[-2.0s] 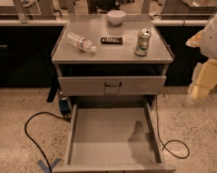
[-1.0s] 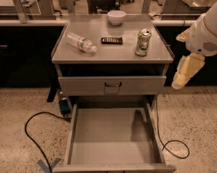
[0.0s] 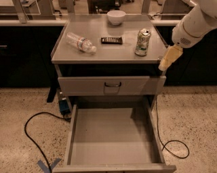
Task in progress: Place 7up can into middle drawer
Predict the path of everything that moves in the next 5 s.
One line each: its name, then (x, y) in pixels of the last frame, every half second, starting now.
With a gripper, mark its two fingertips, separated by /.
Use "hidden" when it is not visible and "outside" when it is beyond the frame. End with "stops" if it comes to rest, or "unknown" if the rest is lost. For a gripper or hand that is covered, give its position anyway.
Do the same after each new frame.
robot gripper with yellow fingers: (161, 68)/(173, 32) (161, 65)/(174, 32) (160, 62)/(175, 32) (159, 59)/(177, 32) (159, 57)/(181, 34) (157, 56)/(181, 35) (153, 56)/(175, 37) (139, 53)/(159, 32) (134, 51)/(152, 30) (132, 51)/(149, 30) (132, 49)/(146, 31)

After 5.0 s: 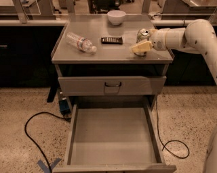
green and silver 7up can: (142, 43) (139, 43) (139, 46) (141, 52) (144, 63) (144, 72) (141, 76) (134, 88) (129, 101) (129, 101) (127, 111)
robot gripper with yellow fingers: (132, 49)/(146, 31) (132, 46)/(141, 33) (133, 48)/(142, 36) (134, 54)/(145, 42) (138, 65)/(149, 53) (137, 74)/(149, 61) (134, 79)/(145, 66) (128, 91)/(139, 78) (123, 104)/(133, 92) (123, 105)/(133, 93) (121, 115)/(130, 102)

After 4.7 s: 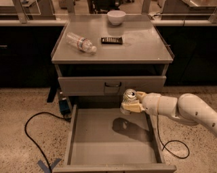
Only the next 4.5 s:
green and silver 7up can: (129, 102) (126, 116) (124, 126) (122, 131) (121, 135) (120, 139) stops
robot gripper with yellow fingers: (122, 105)/(133, 93) (120, 120)/(129, 107) (117, 129)/(126, 117) (116, 134)/(125, 123) (115, 139)/(124, 127) (113, 142)/(123, 132) (113, 144)/(122, 133) (113, 144)/(122, 133) (113, 144)/(122, 133) (111, 148)/(127, 131)

